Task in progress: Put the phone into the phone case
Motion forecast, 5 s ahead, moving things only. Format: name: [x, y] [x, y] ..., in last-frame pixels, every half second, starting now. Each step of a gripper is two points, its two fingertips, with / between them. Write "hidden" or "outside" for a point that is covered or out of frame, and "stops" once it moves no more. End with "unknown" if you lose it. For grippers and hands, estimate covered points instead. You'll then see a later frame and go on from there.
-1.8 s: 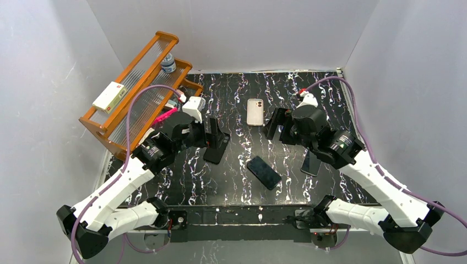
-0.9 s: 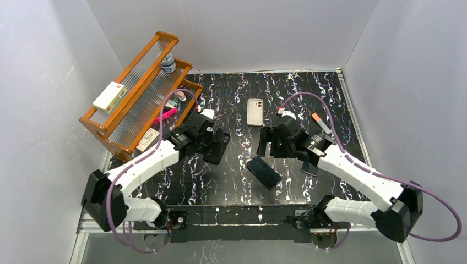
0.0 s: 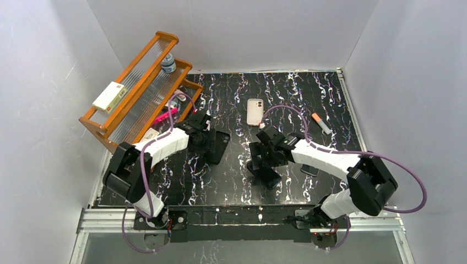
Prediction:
black phone: [264, 173] [264, 173] [264, 173] [264, 173] [265, 175] [266, 175] [266, 175] [265, 173] [261, 174] [252, 173] [242, 169]
black phone case: [217, 148] [218, 148] [220, 148] [222, 149] [223, 150] [223, 151] [226, 155] [230, 161] stops
robot's left gripper: [199, 151]/[211, 152] [199, 154]/[210, 154] [206, 156]/[214, 156] [212, 162]/[215, 162] [209, 157]/[215, 156] [212, 153]/[215, 153] [217, 160]/[218, 160] [222, 172]/[229, 168] [215, 164]/[224, 160] [216, 167]/[224, 163] [218, 168]/[222, 166]
robot's right gripper: [254, 168]/[273, 165] [254, 172]/[273, 167] [254, 174]/[272, 167] [254, 174]/[270, 168] [254, 174]/[270, 170] [257, 175]/[274, 172] [258, 173]/[275, 172] [256, 171]/[273, 171] [253, 172]/[270, 173] [244, 170]/[260, 171] [234, 161]/[241, 162]

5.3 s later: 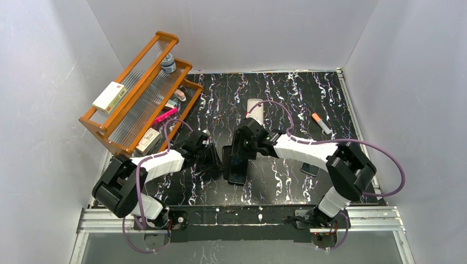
robot's left gripper: [219, 168]/[223, 167] [223, 171]/[226, 169] [224, 171]/[228, 169] [219, 171]/[223, 168] [217, 170]/[223, 168] [205, 166]/[216, 160] [203, 168]/[214, 162] [203, 168]/[215, 162] [208, 165]/[218, 160] [220, 159]/[227, 157] [230, 159]/[232, 158]
robot's right gripper: [229, 155]/[240, 157] [231, 159]/[250, 161] [234, 162]/[249, 164] [235, 162]/[250, 163] [232, 159]/[247, 159] [225, 154]/[239, 151] [226, 159]/[240, 156] [228, 161]/[244, 158] [233, 162]/[248, 161] [245, 153]/[252, 154] [244, 157]/[249, 158]

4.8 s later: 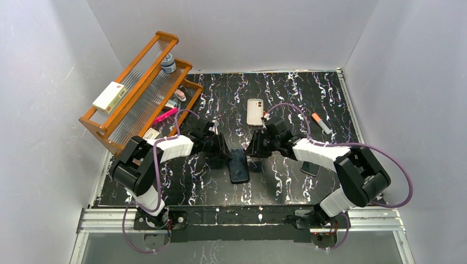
black phone: [239, 166] [240, 166] [240, 167] [242, 170] [242, 171] [242, 171] [242, 171] [241, 170] [241, 168] [242, 158] [242, 153]
black phone case: [239, 166] [240, 166] [240, 167] [242, 170] [242, 171] [242, 171] [242, 171] [241, 170] [241, 168] [242, 158] [242, 153]
robot's left gripper: [226, 159]/[231, 157] [231, 159]/[234, 159] [232, 160]/[235, 159] [232, 166]/[237, 165] [232, 172]/[235, 171] [234, 172]/[235, 171] [233, 172]/[235, 172] [234, 172]/[235, 172] [229, 173]/[239, 169] [224, 146]/[237, 139] [235, 139]/[239, 135]
robot's right gripper: [244, 153]/[250, 155] [246, 160]/[248, 161] [246, 161]/[248, 161] [246, 164]/[251, 165] [247, 168]/[252, 170] [246, 167]/[250, 170] [245, 166]/[249, 169] [243, 167]/[245, 169] [242, 168]/[243, 169] [244, 154]/[244, 155] [244, 150]/[244, 150]

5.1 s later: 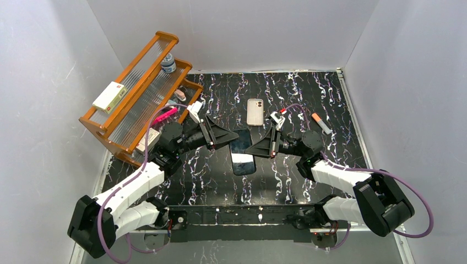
black phone: [242, 152] [243, 151] [242, 151] [243, 150] [242, 151] [242, 148] [244, 139] stops
black phone case: [242, 152] [243, 151] [242, 151] [243, 150] [242, 151] [242, 148] [244, 139] stops
robot's left gripper: [236, 138]/[238, 135] [237, 137]/[238, 136] [236, 138]/[238, 135] [234, 135]/[237, 131] [235, 136]/[236, 135] [230, 141]/[235, 136] [229, 147]/[234, 142] [233, 147]/[235, 144] [233, 148]/[234, 147] [228, 151]/[235, 144] [235, 152]/[238, 146]
robot's right gripper: [245, 150]/[244, 150] [245, 150]/[245, 150] [244, 149]/[244, 150] [245, 148]/[245, 149] [246, 148]/[244, 150] [245, 143]/[245, 143] [247, 137]/[246, 137] stops

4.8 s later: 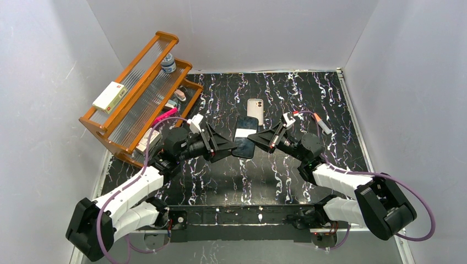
black phone: [245, 137] [247, 142] [247, 147] [246, 153] [246, 153] [246, 159] [245, 162] [242, 160] [245, 152] stops
black phone case: [245, 137] [247, 142] [247, 147] [246, 153] [246, 153] [246, 159] [245, 162] [242, 160] [245, 152] stops
robot's left gripper: [232, 152]/[237, 145] [238, 152]/[239, 151] [230, 155]/[238, 149] [237, 146]/[243, 140] [241, 139]/[242, 138] [244, 143]/[244, 143] [243, 146]/[244, 146] [240, 144]/[241, 144] [241, 137]/[241, 137] [238, 139]/[239, 138] [224, 141]/[235, 138]
robot's right gripper: [248, 136]/[248, 136] [249, 141]/[249, 142] [250, 145]/[250, 146] [248, 151]/[248, 151] [248, 152]/[248, 153] [249, 143]/[249, 144] [252, 143]/[252, 143] [250, 139]/[252, 142] [250, 150]/[251, 153] [248, 154]/[248, 154] [248, 154]/[248, 154]

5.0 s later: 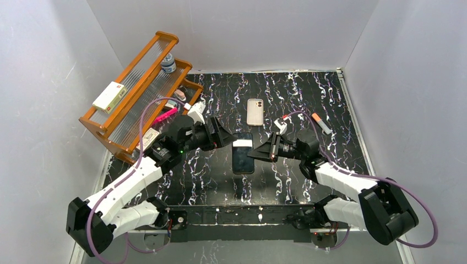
black phone: [243, 153] [225, 157] [215, 165] stops
black phone case: [243, 153] [225, 157] [215, 165] stops
beige phone case: [255, 112] [255, 112] [255, 112] [255, 112] [255, 112] [255, 112] [255, 112] [257, 120] [261, 144] [271, 160] [271, 160]
robot's left gripper: [222, 141]/[235, 138] [197, 138]/[217, 140] [186, 145]/[207, 149] stops
robot's right gripper: [248, 154]/[248, 154] [230, 157]/[230, 157] [219, 164]/[219, 164] [222, 158]/[230, 159] [258, 124]/[262, 125] [262, 117]/[265, 118] [264, 120]/[265, 120] [266, 127]/[266, 127] [273, 156]/[273, 156] [279, 167]/[284, 168] [288, 155]/[307, 163]

